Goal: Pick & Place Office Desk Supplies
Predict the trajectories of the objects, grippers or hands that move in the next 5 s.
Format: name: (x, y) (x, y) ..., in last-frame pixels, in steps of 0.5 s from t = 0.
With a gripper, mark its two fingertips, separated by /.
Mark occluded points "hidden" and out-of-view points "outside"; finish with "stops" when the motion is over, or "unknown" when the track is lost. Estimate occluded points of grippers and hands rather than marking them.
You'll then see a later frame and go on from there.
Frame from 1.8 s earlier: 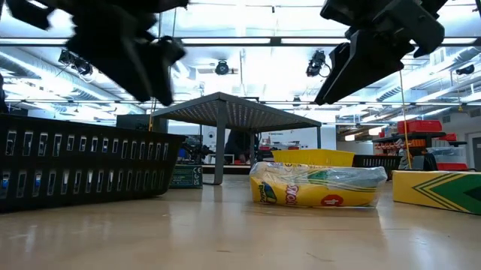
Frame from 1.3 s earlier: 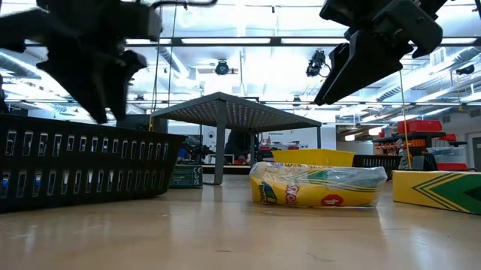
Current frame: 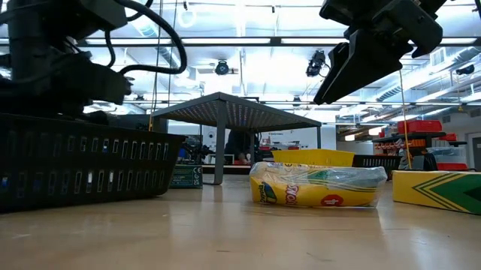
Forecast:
blue coil wrist keychain: (6, 181) (38, 180) hidden (174, 129) (230, 39) (234, 12) (232, 11) (244, 7) (256, 4) (259, 7) (259, 11)
robot's left gripper: (72, 191)/(53, 194) (90, 179)/(89, 179) (142, 149)/(141, 150) (181, 132)/(181, 133) (245, 31)/(244, 30) outside outside outside outside outside outside
robot's right gripper: (325, 99)/(316, 101) (324, 99)/(315, 100) (318, 92)/(310, 94) (310, 83)/(302, 86) (306, 75)/(298, 81) (282, 20)/(272, 35) (272, 9)/(262, 30) outside/(268, 23) outside/(266, 17) (272, 12)/(260, 34) (271, 6)/(260, 27)

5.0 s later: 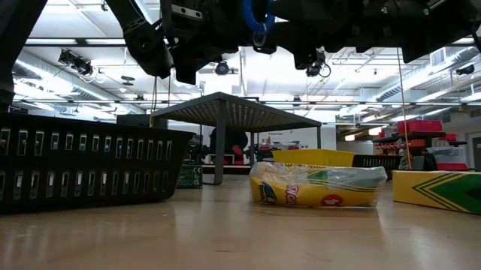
blue coil wrist keychain: (259, 11) (258, 13) (256, 16) (257, 31) (262, 54) (268, 76) (294, 110) (316, 140) hidden hidden hidden
robot's left gripper: outside outside (269, 8)/outside (254, 41)/(218, 23) (255, 49)/(228, 33) (228, 77)/(215, 66) (204, 86)/(192, 76) (204, 86)/(192, 76) (203, 87)/(191, 77) (202, 91)/(190, 82) (199, 93)/(182, 81)
robot's right gripper: (271, 6)/(260, 27) (265, 20)/(265, 21) (266, 22)/(265, 23) (268, 26)/(267, 27) (274, 64)/(274, 64) (278, 76)/(278, 77) (309, 115)/(309, 115) (322, 137)/(323, 137) (322, 140)/(324, 139) (329, 133)/(326, 134) (415, 119)/(396, 129)

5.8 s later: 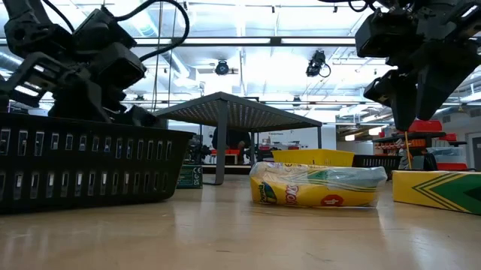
black slotted plastic basket: (88, 162) (88, 163) (88, 165) (86, 163) (88, 162) (95, 161) (110, 162) (119, 160) stops
robot's left gripper: (142, 147)/(116, 139) (98, 152)/(97, 152) (86, 134)/(86, 134) (9, 151)/(8, 151) outside outside (19, 143)/(19, 143) (141, 152)/(141, 152) (142, 129)/(142, 128) (173, 53)/(168, 50) (173, 57)/(159, 49)
robot's right gripper: (422, 118)/(401, 129) (418, 120)/(398, 129) (420, 121)/(399, 130) (424, 123)/(403, 132) (426, 124)/(404, 133) (425, 126)/(404, 134) (422, 127)/(401, 134) (414, 129)/(394, 134) (419, 120)/(395, 128) (448, 142)/(407, 153) (457, 150)/(413, 161)

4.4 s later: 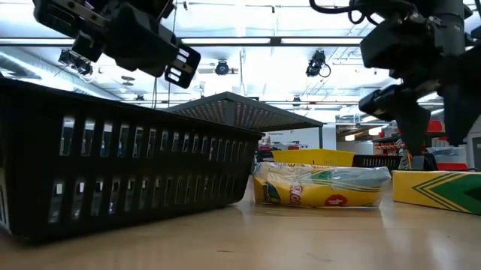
yellow and green crayon box: (443, 191) (443, 191) (444, 191) (439, 185) (392, 152) (301, 117) (211, 82) (173, 88) (171, 101) (156, 123) (141, 146)
plastic-wrapped yellow crayon pack: (319, 185) (319, 185) (319, 185) (319, 185) (318, 185) (313, 185) (307, 185) (306, 185) (307, 185) (310, 185) (312, 185)
robot's left gripper: (176, 54)/(175, 53) (166, 53)/(150, 44) (199, 62)/(189, 58) (216, 82)/(213, 82) (213, 92)/(211, 93) (211, 90)/(210, 92) (193, 45)/(191, 43) (179, 55)/(178, 53) stops
robot's right gripper: (451, 141)/(413, 151) (447, 134)/(406, 146) (462, 180)/(419, 188) (434, 188)/(433, 188) (366, 101)/(366, 101) (294, 9)/(294, 9) (219, 35)/(219, 35) (199, 62)/(199, 62) (196, 73)/(196, 73) (193, 74)/(192, 73) (185, 57)/(184, 58)

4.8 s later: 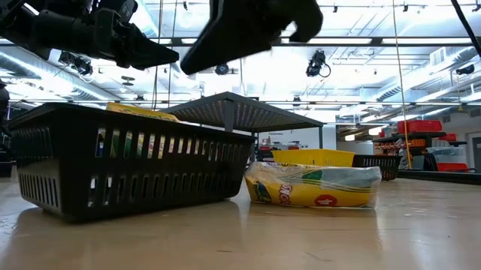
yellow and green crayon box: (141, 146) (141, 146) (141, 146) (145, 143) (143, 131) (134, 136) (135, 143) stops
robot's left gripper: (180, 56)/(178, 55) (180, 56)/(178, 55) (180, 55)/(179, 53) (180, 55)/(179, 54) (180, 55)/(179, 54) (180, 56)/(179, 54) (180, 56)/(179, 54) (180, 56)/(178, 54) (160, 38)/(152, 33) outside (7, 29)/outside
robot's right gripper: (188, 68)/(186, 65) (195, 75)/(195, 75) (192, 117)/(192, 117) (180, 167)/(180, 167) (163, 176)/(163, 176) (155, 169)/(155, 169) (144, 162)/(144, 162) (154, 130)/(154, 130) (188, 62)/(173, 71) (271, 37)/(242, 52) (380, 53)/(336, 68)

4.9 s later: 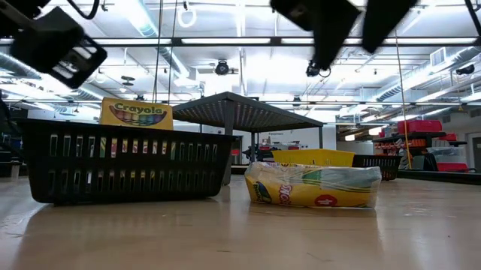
black slotted plastic basket: (124, 162) (124, 162) (124, 162) (137, 162) (157, 163) (159, 163) (162, 163) (171, 163) stops
yellow and green crayon box: (136, 143) (136, 143) (136, 143) (143, 144) (154, 144) (154, 144) (155, 145) (161, 144) stops
yellow and green crayon box: hidden hidden hidden hidden hidden hidden hidden (2, 131) (12, 77) (67, 71) (124, 78)
robot's left gripper: (30, 34)/outside outside outside outside outside outside outside outside outside (89, 28)/(88, 28) (153, 38)/(153, 38)
robot's right gripper: (359, 50)/(318, 66) (432, 63)/(379, 72) (464, 63)/(404, 70) (458, 63)/(400, 70) (457, 63)/(399, 69) (451, 64)/(396, 69) (443, 64)/(390, 68) (439, 64)/(387, 68) (435, 62)/(385, 67) (430, 57)/(380, 63) (452, 49)/(395, 57)

